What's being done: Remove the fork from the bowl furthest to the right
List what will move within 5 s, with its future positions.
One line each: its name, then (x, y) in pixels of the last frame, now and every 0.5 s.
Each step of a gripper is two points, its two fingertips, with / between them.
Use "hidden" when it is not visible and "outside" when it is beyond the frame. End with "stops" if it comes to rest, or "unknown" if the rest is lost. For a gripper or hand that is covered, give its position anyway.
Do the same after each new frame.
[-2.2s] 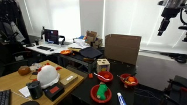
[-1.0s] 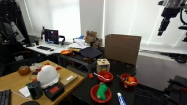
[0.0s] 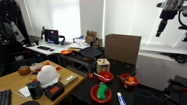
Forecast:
metal fork: (124, 79) (124, 79) (124, 79) (124, 79) (124, 79) (124, 79) (124, 79) (124, 79) (124, 79) (120, 80) (120, 79)
red bowl: (129, 80) (129, 80) (129, 80) (129, 80) (129, 80) (129, 80) (129, 80) (129, 80) (129, 79) (126, 76) (125, 76)
toy orange: (131, 79) (131, 79) (131, 79) (131, 79) (131, 79) (131, 79) (131, 79) (131, 79) (131, 78) (126, 75) (124, 75)
toy banana: (128, 82) (128, 82) (128, 82) (128, 82) (128, 82) (128, 82) (128, 82) (128, 82) (128, 81) (126, 79) (126, 78)
dark curved utensil: (129, 77) (129, 77) (129, 77) (129, 77) (129, 77) (129, 77) (129, 77) (129, 77) (128, 76) (121, 76) (120, 77)
gripper: (158, 32)/(157, 36) (147, 38)/(145, 42) (138, 45)/(134, 48) (131, 53)/(128, 56) (129, 58)/(127, 61) (128, 60)/(127, 63) (124, 68)/(123, 71) (121, 74)/(120, 77) (121, 78)/(120, 81) (120, 80)/(120, 82) (120, 80)/(120, 81)

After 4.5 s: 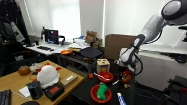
metal fork: (120, 81) (120, 79) (121, 77) (122, 75) (123, 74) (123, 74) (122, 75) (122, 80) (122, 86) (127, 92) (124, 92)
dark curved utensil: (120, 76) (120, 77) (119, 78) (119, 81) stops
gripper: (120, 80)/(120, 82) (120, 80)/(120, 80) (121, 78)/(121, 78) (123, 76)/(123, 76) (124, 74)/(124, 75) (124, 75)/(125, 75) (123, 75)/(123, 76) (123, 81)/(123, 81) (123, 87)/(124, 88) (128, 93)/(128, 93) (126, 92)/(127, 93)

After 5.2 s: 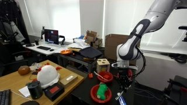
metal fork: (123, 92) (121, 93) (117, 94) (115, 95) (116, 97) (117, 98) stops
white and blue toothpaste tube: (122, 99) (122, 99) (122, 99) (122, 100) (124, 100) (125, 100) (126, 99) stops
gripper: (124, 92)/(125, 92) (122, 94)/(123, 94) (116, 94)/(117, 95) (116, 96)/(117, 96) (116, 96)/(117, 97) (115, 97)/(121, 100) (114, 84)/(122, 90) (116, 65)/(120, 70) (123, 55)/(125, 60) (130, 51)/(130, 55) (131, 52)/(132, 56)

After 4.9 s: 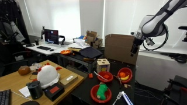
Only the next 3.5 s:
gripper: (131, 52)/(132, 56) (130, 52)/(131, 57) (130, 50)/(130, 54) (133, 51)/(131, 55) (135, 49)/(131, 52) (135, 43)/(130, 46) (135, 38)/(129, 40) (134, 35)/(128, 37)

